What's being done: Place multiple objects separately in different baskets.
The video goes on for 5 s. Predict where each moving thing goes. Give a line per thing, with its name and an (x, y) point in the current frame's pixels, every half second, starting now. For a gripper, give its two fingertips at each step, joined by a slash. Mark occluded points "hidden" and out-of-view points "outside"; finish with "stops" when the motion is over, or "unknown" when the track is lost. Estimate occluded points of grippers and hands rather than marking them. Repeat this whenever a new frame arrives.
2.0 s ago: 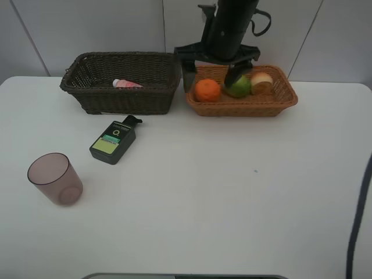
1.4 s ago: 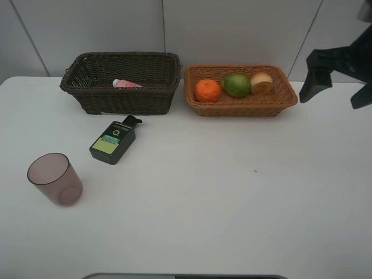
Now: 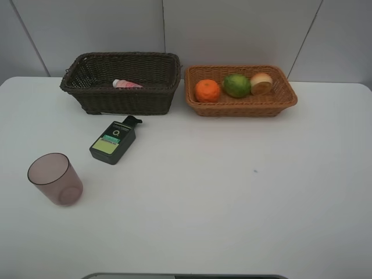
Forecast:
left gripper: outside outside outside outside outside outside outside outside (11, 153)/(4, 146) (38, 165)/(22, 156) (55, 180)/(36, 171)

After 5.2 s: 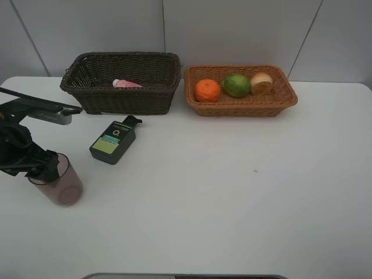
translucent pink cup: (55, 178) (54, 178) (48, 177) (48, 177) (45, 146) (69, 120) (101, 98) (133, 76) (144, 72) (148, 79) (148, 81)
left gripper: (57, 186)/(38, 177) (56, 187)/(39, 180) (45, 183)/(41, 180) (45, 183)/(41, 180) (43, 152)/(38, 149) (67, 124)/(62, 122) (100, 102)/(95, 100) (133, 80)/(128, 78) (143, 74)/(139, 72) (149, 81)/(123, 73) (145, 70)/(113, 65)

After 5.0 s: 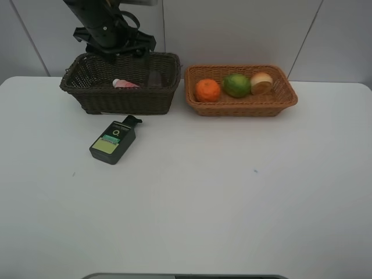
left gripper: (144, 69)/(112, 65) (142, 93)/(107, 89) (137, 121)/(100, 115) (129, 133)/(94, 124) (129, 133)/(96, 124) (130, 137)/(99, 129) (133, 142)/(101, 134) (135, 147)/(103, 138) (135, 146)/(106, 137) (134, 145)/(108, 136) (134, 144)/(109, 136)

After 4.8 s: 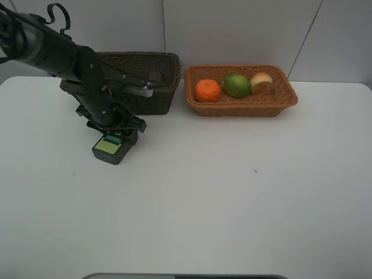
translucent pink cup: (148, 81) (148, 81) (148, 81) (148, 81) (148, 81) (148, 81) (148, 81) (148, 81) (151, 81) (155, 81) (156, 81)
dark pump bottle with green label: (117, 141) (117, 140) (110, 127) (104, 103) (110, 56) (114, 55) (115, 62) (116, 69) (114, 83) (110, 83) (109, 83)
left gripper: (134, 144)/(109, 136) (134, 144)/(108, 135) (130, 129)/(102, 122) (126, 104)/(95, 98) (131, 57)/(102, 50) (130, 61)/(107, 50) (130, 68)/(110, 56) (130, 76)/(112, 63) (136, 79)/(110, 61) (135, 67)/(109, 52) (102, 28)/(63, 22)

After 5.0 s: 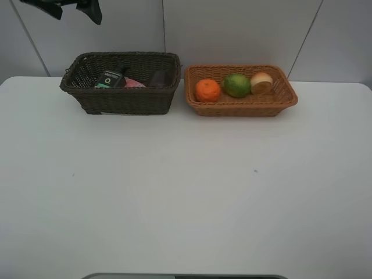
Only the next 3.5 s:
left gripper: (99, 24)/(59, 19) (40, 21)/(0, 16) outside outside outside outside outside outside

